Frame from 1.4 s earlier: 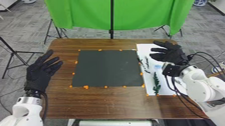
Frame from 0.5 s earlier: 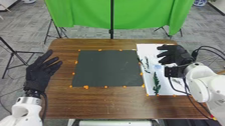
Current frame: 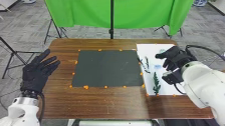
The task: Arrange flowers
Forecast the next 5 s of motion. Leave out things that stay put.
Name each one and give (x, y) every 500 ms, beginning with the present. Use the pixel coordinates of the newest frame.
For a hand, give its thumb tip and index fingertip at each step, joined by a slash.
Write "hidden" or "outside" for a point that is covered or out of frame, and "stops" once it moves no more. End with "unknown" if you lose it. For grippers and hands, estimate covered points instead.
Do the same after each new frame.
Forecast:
left hand: (49, 50)/(56, 57) (48, 50)/(55, 58) (47, 50)/(54, 58) (46, 50)/(53, 58) (46, 51)/(54, 58) (46, 51)/(53, 58) (45, 51)/(52, 58) (45, 51)/(52, 58) stops
right hand: (156, 56)/(163, 66) (154, 69)/(161, 75) (153, 81)/(159, 85) (151, 89)/(158, 89) (151, 90)/(157, 89) (152, 87)/(157, 87) (154, 84)/(159, 86) (154, 82)/(159, 85) (151, 84)/(157, 85) (152, 85)/(157, 86) (155, 85)/(159, 85)

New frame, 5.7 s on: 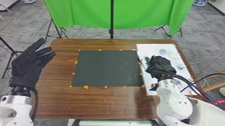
green leafy sprig: (152, 66) (118, 58) hidden hidden (95, 78) (90, 78) (89, 78) stops
left hand: (43, 40)/(51, 48) (45, 29)/(53, 39) (54, 16)/(63, 27) (61, 8)/(69, 20) (72, 15)/(78, 27) (75, 13)/(81, 24) (75, 13)/(81, 24) (46, 4)/(56, 18) (41, 30)/(50, 40) (38, 37)/(47, 47) (39, 37)/(48, 46)
right hand: (147, 71)/(152, 70) (115, 61)/(120, 62) (99, 68)/(103, 69) (96, 73)/(100, 75) (95, 78)/(99, 79) (90, 78)/(95, 80) (86, 78)/(94, 81) (81, 78)/(91, 81) (99, 62)/(108, 65) (142, 57)/(152, 62) (172, 67)/(181, 71)

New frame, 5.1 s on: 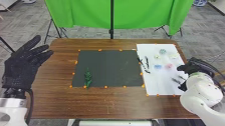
branched sprig with pale buds: (184, 83) (184, 83) (185, 83) (183, 79) (176, 70) (140, 61) (112, 60) (103, 69) (101, 74) stops
left hand: (39, 36)/(48, 46) (40, 36)/(49, 46) (40, 36)/(49, 45) (39, 35)/(48, 45) (38, 35)/(47, 45) (40, 33)/(48, 43) (43, 26)/(51, 37) (47, 19)/(56, 31) (50, 20)/(58, 32) (49, 22)/(57, 33) (48, 23)/(56, 34)
right hand: (178, 69)/(187, 73) (182, 83)/(190, 85) (185, 86)/(190, 87) (184, 82)/(189, 82) (177, 71)/(181, 72) (140, 60)/(144, 61) (113, 57)/(117, 59) (106, 66)/(110, 68) (104, 72)/(109, 74) (105, 73)/(111, 76) (107, 73)/(113, 78)

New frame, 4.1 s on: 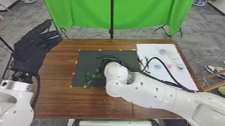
left hand: (50, 21)/(58, 33) (49, 22)/(57, 34) (47, 23)/(56, 35) (46, 24)/(55, 36) (46, 24)/(55, 35) (47, 23)/(55, 35) (46, 25)/(54, 36) (44, 28)/(52, 39) (44, 30)/(52, 41) (45, 29)/(53, 40) (45, 29)/(54, 39)
right hand: (103, 73)/(108, 75) (105, 73)/(111, 77) (107, 73)/(114, 78) (109, 74)/(117, 80) (105, 77)/(113, 81) (101, 80)/(110, 83) (110, 77)/(119, 79) (127, 68)/(136, 72) (137, 62)/(146, 66) (139, 63)/(146, 66) (142, 65)/(147, 66)

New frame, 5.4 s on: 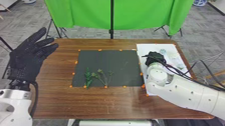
dark forked sprig: hidden hidden (138, 49) (134, 58) (127, 70) (122, 75) (121, 76) stops
left hand: (45, 29)/(54, 40) (45, 29)/(54, 40) (45, 30)/(53, 41) (45, 30)/(54, 41) (46, 30)/(54, 40) (47, 30)/(55, 40) (48, 30)/(56, 40) (48, 30)/(56, 41) (47, 33)/(55, 43) (46, 36)/(54, 46) (45, 37)/(53, 47)
right hand: (146, 64)/(150, 64) (141, 59)/(145, 59) (136, 54)/(140, 54) (130, 61)/(134, 61) (124, 71)/(128, 72) (119, 75)/(124, 75) (117, 75)/(122, 76) (114, 73)/(121, 75) (129, 69)/(136, 71) (144, 65)/(151, 67) (153, 63)/(160, 65)

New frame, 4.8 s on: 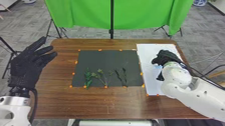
light blue flower: (158, 67) hidden hidden hidden hidden hidden hidden hidden hidden hidden (82, 77)
left hand: (45, 38)/(53, 47) (46, 37)/(54, 46) (47, 36)/(55, 46) (48, 35)/(55, 44) (50, 29)/(57, 40) (54, 13)/(62, 25) (60, 7)/(68, 20) (60, 6)/(68, 20) (56, 9)/(65, 22) (47, 17)/(56, 29) (38, 25)/(48, 36)
right hand: (153, 62)/(160, 65) (154, 65)/(160, 66) (155, 67)/(159, 67) (141, 65)/(145, 65) (104, 63)/(108, 64) (76, 72)/(80, 72) (77, 74)/(81, 75) (78, 75)/(83, 75) (85, 72)/(91, 73) (101, 64)/(109, 66) (118, 57)/(127, 59)

